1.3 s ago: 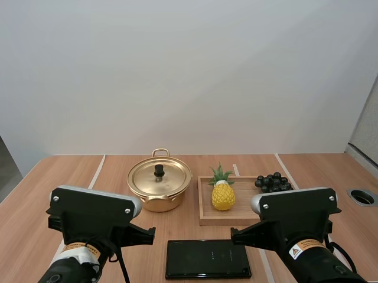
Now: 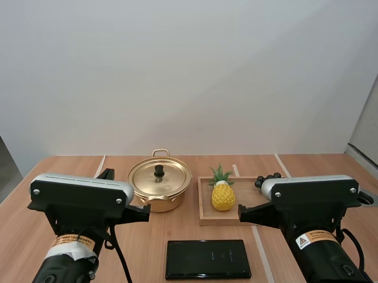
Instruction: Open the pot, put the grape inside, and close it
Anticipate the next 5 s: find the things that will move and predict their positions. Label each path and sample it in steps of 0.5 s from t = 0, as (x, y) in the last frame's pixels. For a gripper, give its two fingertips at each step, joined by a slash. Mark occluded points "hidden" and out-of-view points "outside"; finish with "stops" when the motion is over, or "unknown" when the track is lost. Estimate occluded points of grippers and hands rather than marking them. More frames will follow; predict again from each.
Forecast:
robot's left gripper: (110, 174)/(110, 174) (110, 172)/(110, 172) (110, 166)/(110, 166) (58, 65)/(58, 65) outside outside (125, 53)/(125, 53) (135, 92)/(135, 92) (135, 116)/(135, 116) (123, 114)/(147, 118) (121, 114)/(149, 119)
robot's right gripper: (276, 182)/(276, 182) (274, 182)/(274, 182) (277, 171)/(277, 171) (328, 73)/(328, 73) outside (306, 38)/(306, 38) (293, 80)/(293, 80) (291, 115)/(291, 115) (289, 148)/(289, 148) (284, 148)/(301, 146) (277, 149)/(309, 145)

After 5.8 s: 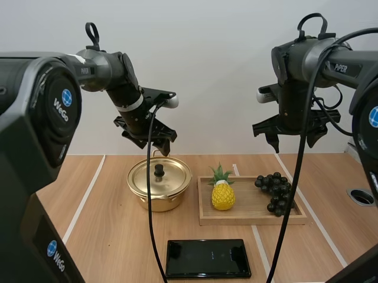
gold pot lid with black knob: (159, 176) (159, 176) (159, 176) (159, 176) (160, 176) (160, 175) (158, 166) (153, 141) (144, 97) (124, 36) (107, 0)
robot's left gripper: (146, 146)/(168, 153) (147, 156)/(167, 164) (148, 160)/(167, 171) (153, 160)/(171, 171) (155, 166)/(173, 175) (160, 168)/(167, 171) (157, 159)/(164, 162) (153, 134)/(161, 137) (144, 87)/(154, 91) (113, 18)/(127, 22) outside

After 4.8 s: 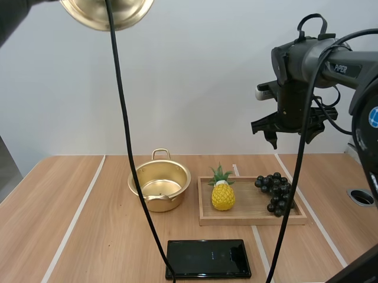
bunch of dark grapes: (276, 192) (276, 192) (276, 192) (276, 192) (276, 192) (275, 191) (275, 177) (277, 143) (281, 100) (259, 79) (194, 87)
robot's right gripper: (275, 145)/(306, 140) (267, 145)/(298, 142) (264, 176)/(293, 173) (263, 187)/(291, 183) (263, 195)/(290, 190) (269, 198)/(285, 194) (268, 192)/(282, 189) (273, 155)/(285, 154) (283, 96)/(294, 95) (270, 81)/(280, 78) (201, 91)/(209, 88)

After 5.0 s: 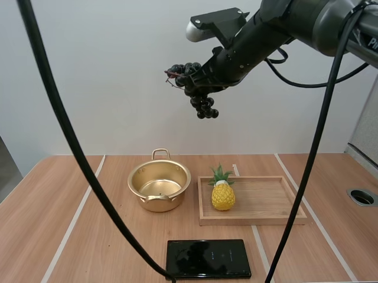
bunch of dark grapes: (194, 87) (164, 118) (153, 144) (155, 165) (157, 179) (158, 180) (157, 181) (156, 184) stops
robot's right gripper: (201, 91)/(209, 88) (168, 114)/(174, 110) (162, 147)/(167, 142) (162, 163)/(167, 158) (164, 185)/(169, 180) (166, 184)/(171, 179) (164, 189)/(176, 179) (159, 181)/(178, 167) (154, 168)/(175, 155) (160, 141)/(181, 125) (189, 86)/(215, 73)

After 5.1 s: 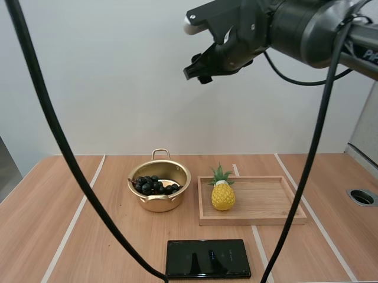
gold pot lid with black knob: hidden hidden (102, 0) (120, 47) (142, 100) (145, 137) (150, 156) (153, 165) (152, 175) (152, 175) (164, 176)
robot's left gripper: outside outside outside (113, 26)/(127, 28) (137, 85)/(148, 87) (142, 123)/(152, 125) (147, 146)/(157, 148) (151, 157)/(160, 158) (150, 168)/(158, 170) (151, 165)/(160, 167) (164, 166)/(172, 169)
robot's right gripper: (199, 74)/(227, 62) (243, 25)/(279, 20) (273, 3)/(315, 0) (280, 5)/outside (281, 7)/(325, 2) (281, 7)/(325, 2) (281, 8)/(325, 3) stops

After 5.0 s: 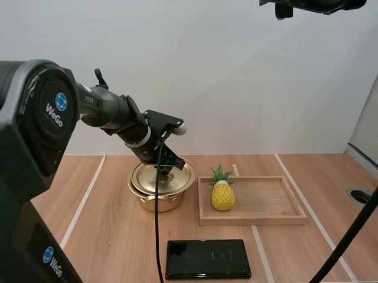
robot's left gripper: (164, 166)/(172, 169) (157, 167)/(165, 171) (156, 168)/(164, 172) (150, 167)/(170, 176) (150, 159)/(172, 168) (146, 96)/(172, 103) outside outside outside outside (105, 16)/(105, 16)
robot's right gripper: (281, 10)/(325, 6) (281, 10)/(325, 6) (281, 10)/(325, 6) (281, 11)/(325, 6) (281, 11)/(325, 7) (281, 12)/(326, 8) (280, 12)/(324, 8) (285, 10)/(288, 10) outside (286, 37)/(286, 37) (285, 57)/(285, 57)

